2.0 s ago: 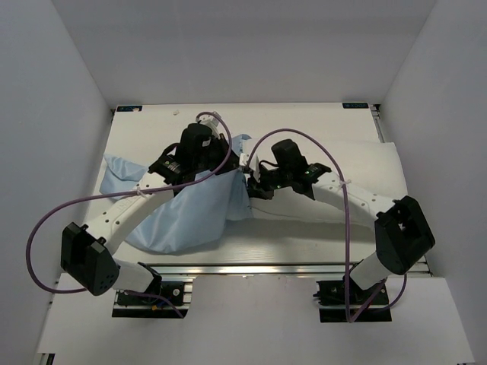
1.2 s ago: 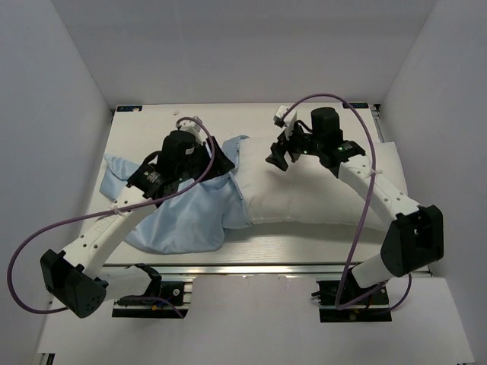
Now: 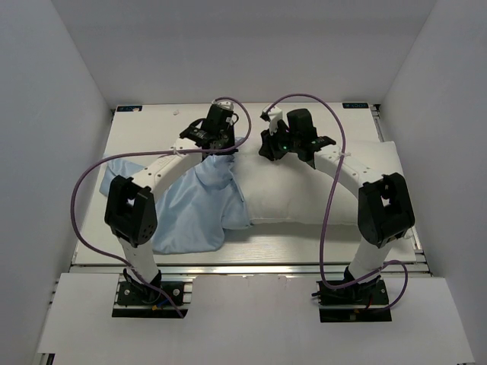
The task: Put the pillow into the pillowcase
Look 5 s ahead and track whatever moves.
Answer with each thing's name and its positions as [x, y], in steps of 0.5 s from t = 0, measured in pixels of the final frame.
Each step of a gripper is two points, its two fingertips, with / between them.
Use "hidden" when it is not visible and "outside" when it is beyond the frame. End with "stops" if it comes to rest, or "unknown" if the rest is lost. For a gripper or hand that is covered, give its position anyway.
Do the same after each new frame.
white pillow: [316, 182] [311, 180] [309, 179] [308, 179] [308, 179] [308, 179] [308, 180] [306, 180] [296, 173] [283, 181] [276, 180]
light blue pillowcase: [180, 198] [184, 194] [185, 194] [184, 195] [183, 196] [183, 196] [182, 196] [180, 196] [173, 203] [165, 209] [162, 208]
robot's left gripper: [233, 149]/[233, 149] [252, 131]/[252, 131] [254, 138]/[254, 138] [239, 143]/[251, 139] [229, 165]/[243, 163] [237, 219]/[254, 219] [237, 214]/[237, 214] [248, 203]/[248, 203] [252, 184]/[252, 184] [214, 180]/[214, 180] [219, 175]/[219, 175]
robot's right gripper: [259, 153]/[263, 149] [251, 151]/[251, 151] [243, 149]/[244, 149] [267, 148]/[279, 136] [281, 190]/[282, 164] [275, 195]/[279, 170] [274, 195]/[279, 172] [262, 185]/[262, 185] [235, 159]/[235, 159] [245, 175]/[249, 163] [262, 205]/[264, 176]

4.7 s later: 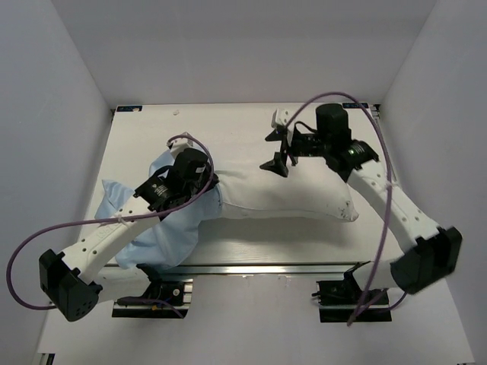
white pillow: [279, 183] [274, 178] [272, 165] [267, 188] [265, 195] [266, 191] [270, 186] stops
light blue pillowcase: [162, 211] [162, 206] [161, 200] [158, 186] [154, 159] [172, 150] [182, 143] [183, 142] stops
robot's left gripper: [215, 176]/[215, 176] [222, 168]/[222, 168] [224, 163]/[224, 163] [229, 138]/[229, 138] [233, 133]/[233, 133] [241, 133]/[251, 128] [223, 146]/[237, 144] [191, 159]/[209, 157] [183, 151]/[199, 149] [188, 140]/[188, 139] [179, 135]/[179, 135]
robot's right gripper: [259, 166]/[264, 140] [258, 219]/[259, 192] [257, 180]/[257, 177] [240, 169]/[240, 169] [253, 153]/[253, 153] [270, 153]/[279, 148] [276, 137]/[287, 123] [241, 175]/[251, 154] [241, 174]/[249, 152] [244, 169]/[244, 167] [243, 167]/[243, 167]

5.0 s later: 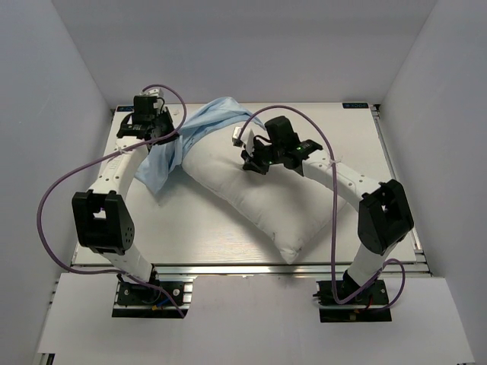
white pillow: [269, 185] [269, 185] [269, 186] [269, 186] [269, 186] [269, 186] [269, 186] [269, 177] [267, 160] [268, 165] [269, 172]
light blue pillowcase: [181, 139] [179, 136] [180, 138] [182, 140] [182, 140] [182, 140] [182, 139] [185, 142] [175, 179] [174, 186] [174, 185]
robot's left gripper: [178, 135]/[178, 135] [161, 127]/[167, 125] [165, 131]/[182, 125] [195, 143]/[209, 141] [186, 142]/[200, 141] [186, 144]/[195, 144] [188, 142]/[188, 142] [203, 139]/[203, 139] [216, 152]/[216, 152] [219, 166]/[219, 166] [202, 166]/[215, 162]
robot's right gripper: [243, 167]/[244, 167] [244, 168]/[244, 168] [243, 168]/[243, 168] [244, 168]/[244, 168] [244, 168]/[244, 168] [243, 168]/[243, 168] [243, 168]/[243, 168] [242, 159]/[242, 159] [242, 129]/[242, 129] [238, 169]/[242, 163] [244, 181]/[249, 154]

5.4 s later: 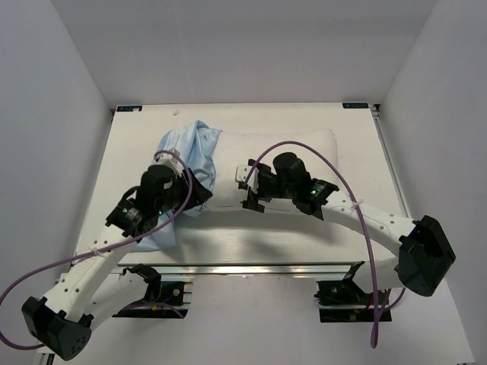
white pillow: [269, 172] [267, 169] [263, 163] [263, 160] [263, 159] [261, 158] [260, 156] [263, 171] [266, 189] [275, 180] [279, 163]
light blue pillowcase: [174, 182] [171, 174] [168, 165] [166, 164] [165, 165] [167, 164] [172, 161] [170, 157] [167, 156] [180, 148] [195, 132]
robot's left gripper: [200, 196]/[211, 193] [193, 218]/[204, 212] [185, 197]/[199, 193] [182, 191]/[196, 189] [187, 185]/[190, 185] [199, 172]/[199, 172] [235, 138]/[235, 138] [249, 111]/[249, 111] [238, 135]/[238, 135] [251, 125]/[251, 125] [249, 101]/[261, 93]
robot's right gripper: [240, 201]/[244, 175] [231, 189]/[234, 174] [229, 171]/[230, 166] [229, 168]/[230, 165] [230, 167]/[231, 163] [230, 164]/[231, 161] [225, 130]/[227, 129] [237, 125]/[239, 124] [241, 162]/[242, 163] [274, 111]/[285, 112] [273, 133]/[285, 115]

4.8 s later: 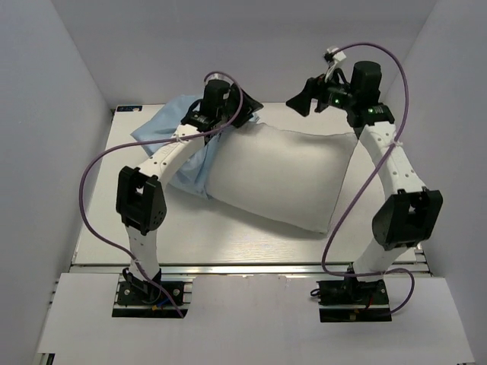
white pillow: [278, 172] [280, 154] [282, 162] [281, 162] [280, 159] [268, 160] [259, 170] [259, 174] [256, 173] [245, 163] [234, 178]
light blue pillowcase: [187, 142] [203, 122] [199, 126] [199, 126] [199, 123] [175, 156] [165, 186] [167, 195] [166, 193] [157, 180] [143, 156]
robot's left gripper: [252, 115]/[261, 106] [231, 115]/[244, 110] [213, 152]/[228, 149] [214, 148]/[214, 148] [231, 142]/[231, 142] [243, 138]/[243, 138] [221, 163]/[232, 159] [206, 163]/[221, 156] [190, 198]/[203, 189] [195, 195]/[206, 188] [186, 164]/[200, 159]
robot's right gripper: [286, 103]/[301, 93] [265, 144]/[277, 126] [260, 146]/[276, 129] [261, 153]/[276, 137] [257, 149]/[257, 148] [234, 129]/[234, 129] [242, 166]/[250, 153] [266, 189]/[264, 161] [261, 218]/[258, 193] [243, 173]/[243, 173] [222, 153]/[222, 153]

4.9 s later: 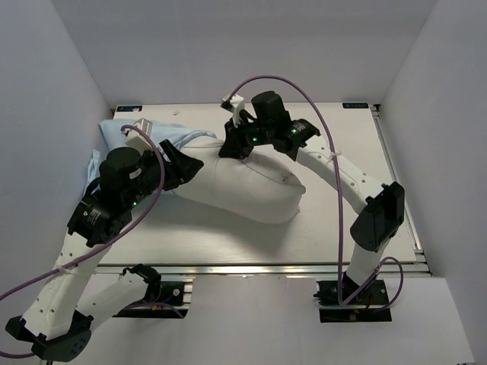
white pillow: [234, 178] [238, 177] [240, 176] [241, 176] [246, 172] [254, 168] [267, 160] [281, 151] [289, 147] [291, 147] [297, 147]
light blue pillowcase: [143, 157] [142, 155] [142, 154] [144, 149] [157, 137] [167, 125] [185, 121] [202, 117] [211, 116] [210, 117] [211, 121]
robot's left gripper: [188, 165]/[201, 161] [174, 159]/[190, 154] [175, 152]/[188, 150] [188, 135]/[188, 135] [236, 114]/[236, 114] [241, 117]/[259, 113] [202, 141]/[224, 138] [202, 156]/[223, 154] [217, 143]/[235, 144] [233, 147]/[234, 147] [251, 141]/[251, 141]
robot's right gripper: [220, 153]/[221, 152] [227, 153]/[228, 153] [230, 151]/[230, 151] [230, 151]/[230, 150] [227, 133]/[227, 133] [246, 126]/[246, 125] [271, 114]/[280, 112] [294, 103]/[312, 92] [279, 141]/[295, 128] [282, 141]/[296, 129] [281, 135]/[282, 135]

